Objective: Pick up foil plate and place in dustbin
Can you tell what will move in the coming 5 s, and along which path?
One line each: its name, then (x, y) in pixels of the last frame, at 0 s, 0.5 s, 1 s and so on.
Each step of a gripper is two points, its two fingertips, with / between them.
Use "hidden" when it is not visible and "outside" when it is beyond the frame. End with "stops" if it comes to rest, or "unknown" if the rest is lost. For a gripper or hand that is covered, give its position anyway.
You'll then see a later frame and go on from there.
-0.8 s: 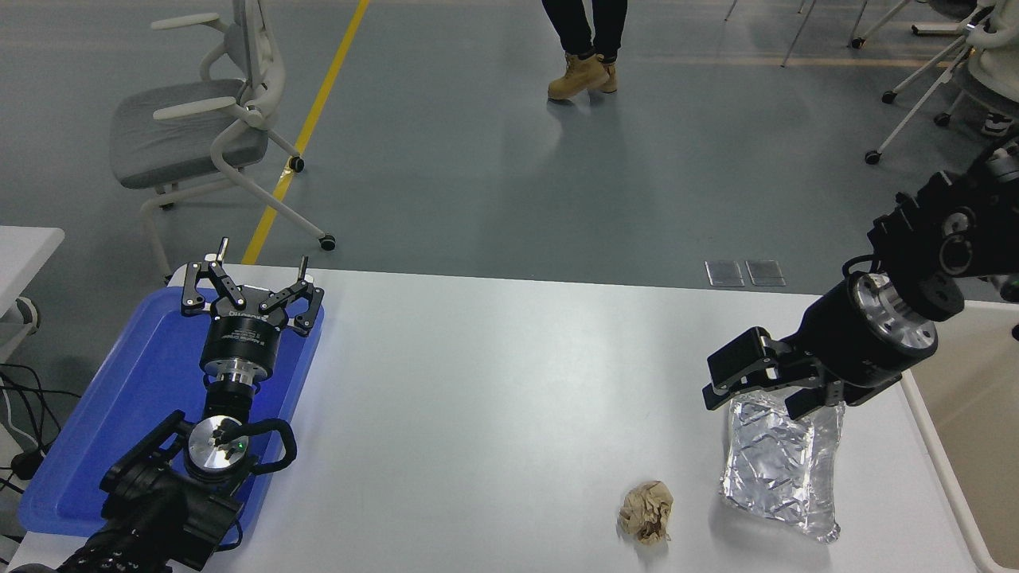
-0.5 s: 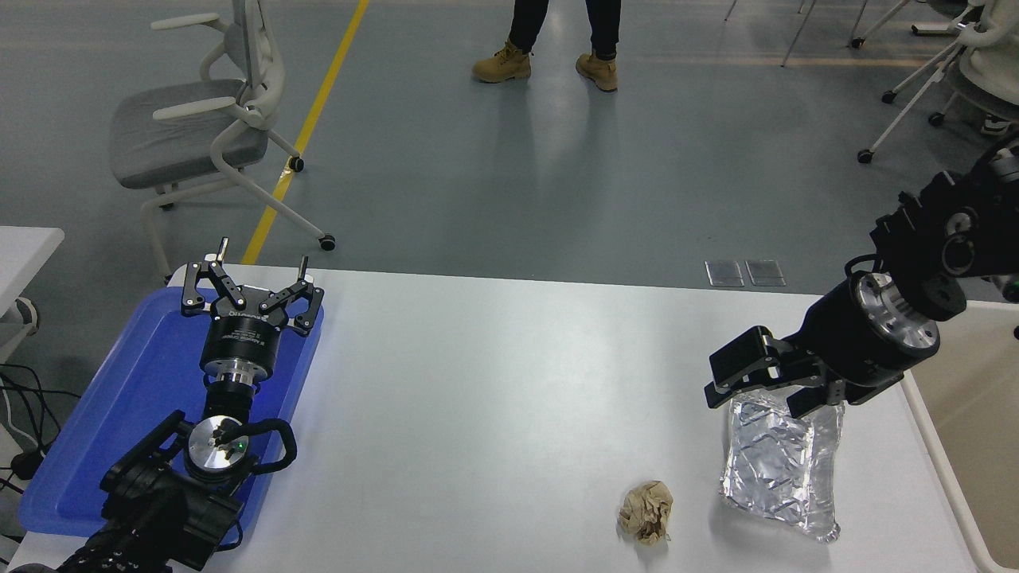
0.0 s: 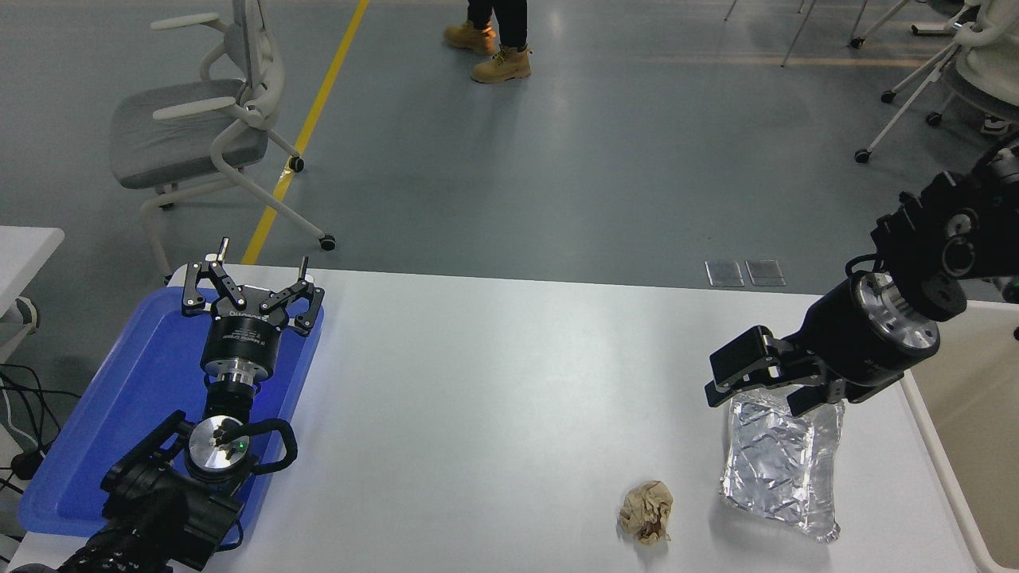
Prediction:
aluminium foil plate: (780, 452) (780, 452) (780, 452) (780, 452) (780, 452) (780, 452) (780, 452) (782, 450) (805, 405) (827, 359) (843, 319)
robot's right gripper: (719, 400)/(795, 409) (721, 398)/(797, 406) (740, 408)/(814, 414) (813, 419)/(886, 422) (821, 436)/(890, 443) (813, 458)/(876, 465) (826, 470)/(826, 470) (819, 465)/(819, 465) (854, 424)/(854, 424) (870, 371)/(870, 371) (888, 334)/(888, 334)

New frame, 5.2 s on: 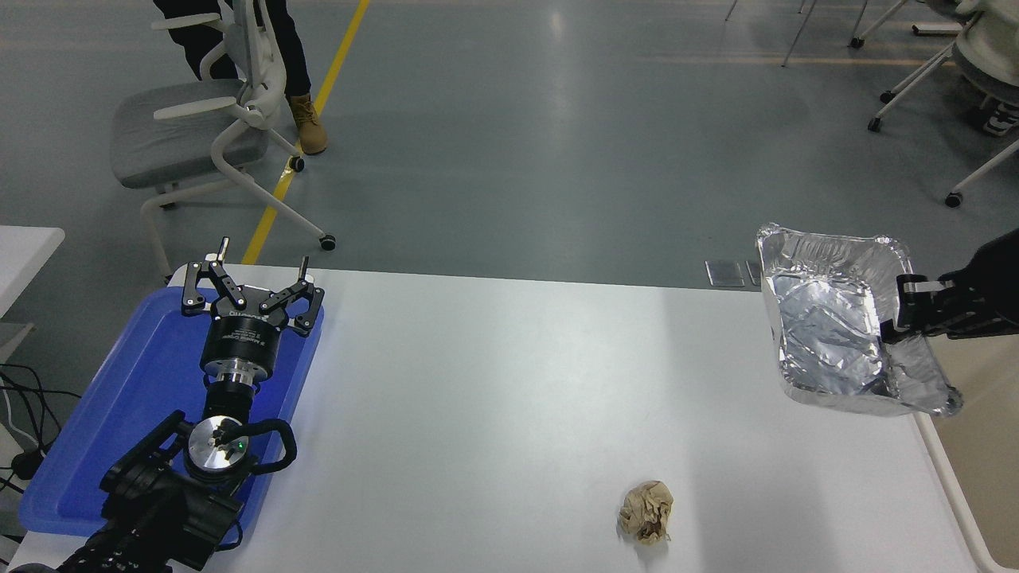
aluminium foil plate: (845, 320) (872, 321) (988, 322) (1015, 326) (1014, 365) (1003, 409) (992, 454) hidden hidden hidden hidden
robot's right gripper: (890, 336)/(890, 336) (915, 335)/(915, 335) outside outside outside outside outside outside outside (1017, 329)/outside (916, 362)/(998, 359)

